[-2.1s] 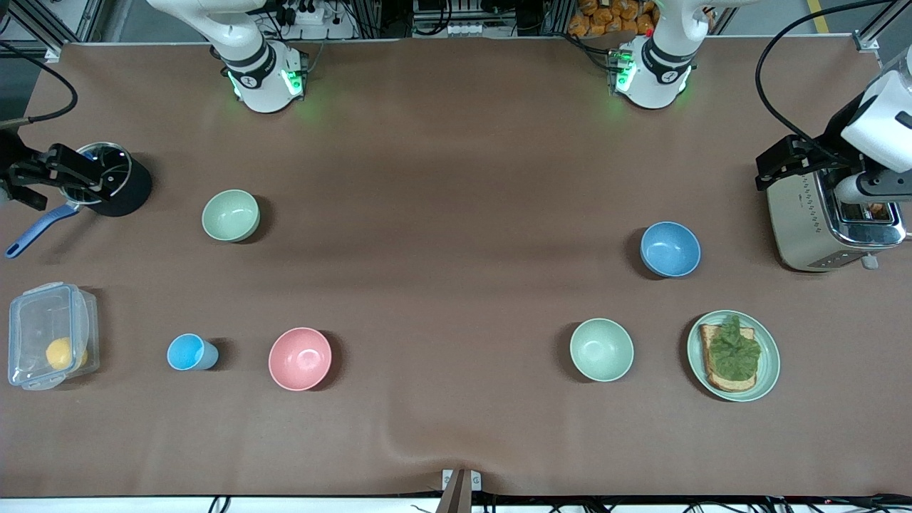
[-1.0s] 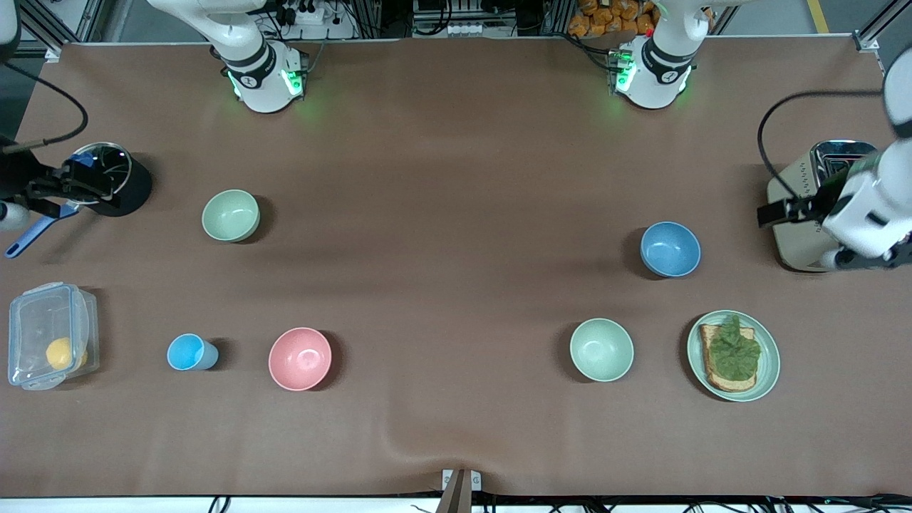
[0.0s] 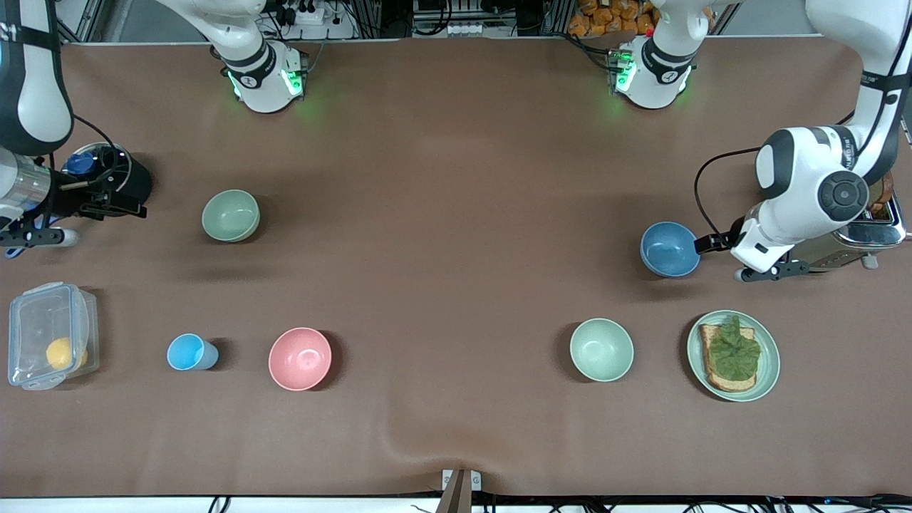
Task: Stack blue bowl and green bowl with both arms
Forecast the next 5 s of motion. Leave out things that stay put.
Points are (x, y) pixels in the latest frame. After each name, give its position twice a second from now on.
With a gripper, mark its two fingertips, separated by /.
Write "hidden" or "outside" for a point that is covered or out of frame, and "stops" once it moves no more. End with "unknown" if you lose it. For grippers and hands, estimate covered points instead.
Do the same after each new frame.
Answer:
green bowl: (231, 215) (231, 215) (231, 215) (231, 215) (231, 215) (231, 215) (232, 215) (247, 218) (259, 222) (294, 220) (347, 216)
blue bowl: (670, 249) (670, 249) (670, 249) (670, 249) (670, 249) (670, 253) (673, 258) (686, 264) (692, 266) (700, 268) (711, 270)
robot's left gripper: (701, 251)/(739, 245) (690, 246)/(727, 241) (685, 251)/(714, 247) (688, 251)/(709, 248) (691, 251)/(702, 250) (695, 252)/(697, 252) (699, 256)/(701, 256) (713, 262)/(715, 262) (722, 264)/(724, 263) (738, 265)/(740, 264) (750, 269)/(753, 269)
robot's right gripper: (104, 216)/(143, 214) (124, 211)/(158, 209) (145, 212)/(177, 210) (177, 221)/(208, 218) (182, 225)/(213, 220) (192, 226)/(211, 224) (204, 223)/(210, 222) (225, 222)/(226, 222) (237, 222)/(238, 222) (271, 224)/(272, 224) (324, 217)/(325, 218)

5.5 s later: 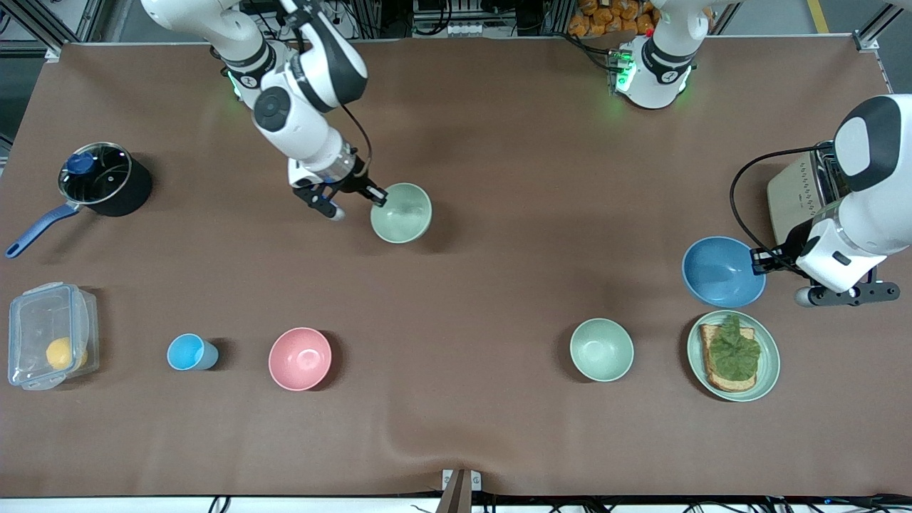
green bowl: (400, 212) (428, 216) (456, 219) (472, 221) (477, 221) stops
blue bowl: (722, 272) (711, 274) (699, 276) (693, 276) (687, 276) (678, 276) (668, 275) (638, 271) (603, 263) (563, 250) (509, 231)
robot's left gripper: (756, 270)/(759, 270) (762, 272)/(765, 272) (750, 276)/(752, 275) (724, 275)/(726, 275) (722, 274)/(724, 274) (717, 274)/(719, 274) (706, 274)/(708, 273) (670, 267)/(672, 267) (638, 258)/(640, 257) (594, 244)/(597, 243) (536, 220)/(538, 220)
robot's right gripper: (381, 203)/(382, 204) (419, 205)/(420, 206) (444, 205)/(445, 206) (456, 206)/(457, 207) (462, 209)/(463, 210) (459, 203)/(471, 215) (453, 203)/(475, 226) (437, 211)/(455, 239) (422, 225)/(432, 259) (432, 227)/(435, 262) (439, 228)/(441, 261)

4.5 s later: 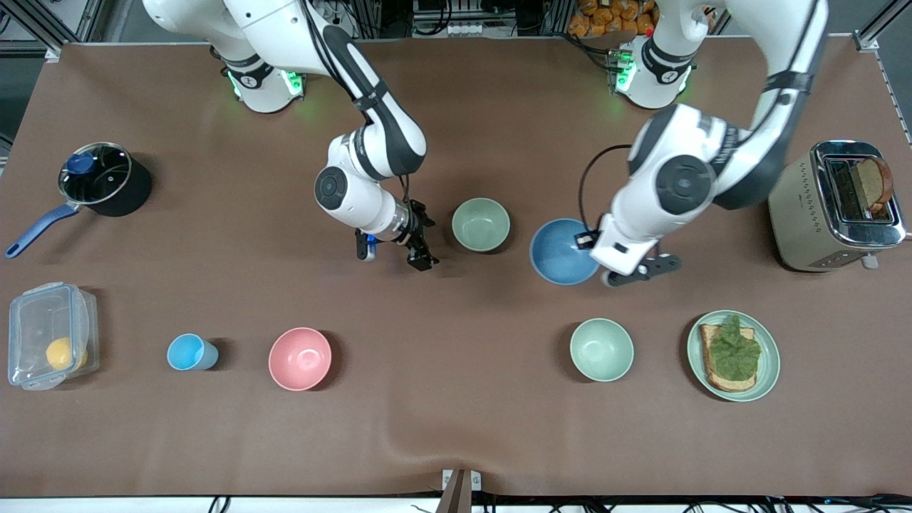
blue bowl: (564, 251) (510, 231) (484, 221) stops
robot's left gripper: (595, 244)/(597, 243) (536, 221)/(538, 220) (509, 210)/(510, 210) (506, 208)/(508, 207) (506, 208)/(507, 208) (501, 211)/(503, 210) (490, 220)/(511, 210) (512, 237)/(548, 220) (594, 255)/(637, 240) (667, 249)/(716, 233) (729, 232)/(782, 217)
robot's right gripper: (431, 227)/(435, 262) (440, 228)/(441, 261) (440, 229)/(441, 262) (442, 228)/(442, 261) (442, 228)/(442, 261) (441, 228)/(442, 261) (441, 228)/(442, 261) (438, 230)/(440, 263) (415, 229)/(419, 263) (376, 219)/(385, 256) (335, 210)/(347, 248)

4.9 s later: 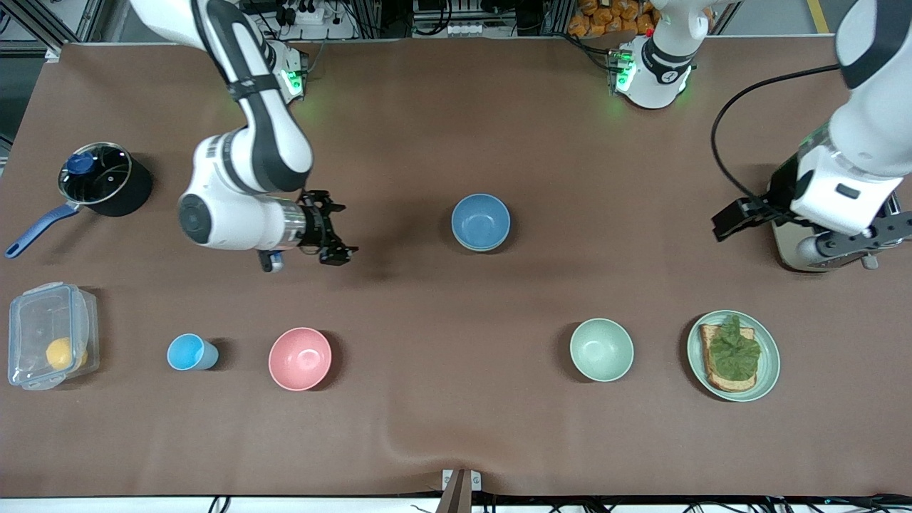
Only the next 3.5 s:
robot's left gripper: (721, 235)/(774, 221) (768, 214)/(826, 202) (779, 188)/(840, 178) stops
robot's right gripper: (342, 210)/(354, 248) (295, 207)/(313, 245) (202, 210)/(228, 242) (131, 209)/(167, 229) (72, 202)/(116, 210) (58, 194)/(104, 202) (46, 193)/(92, 201) (42, 189)/(94, 193)

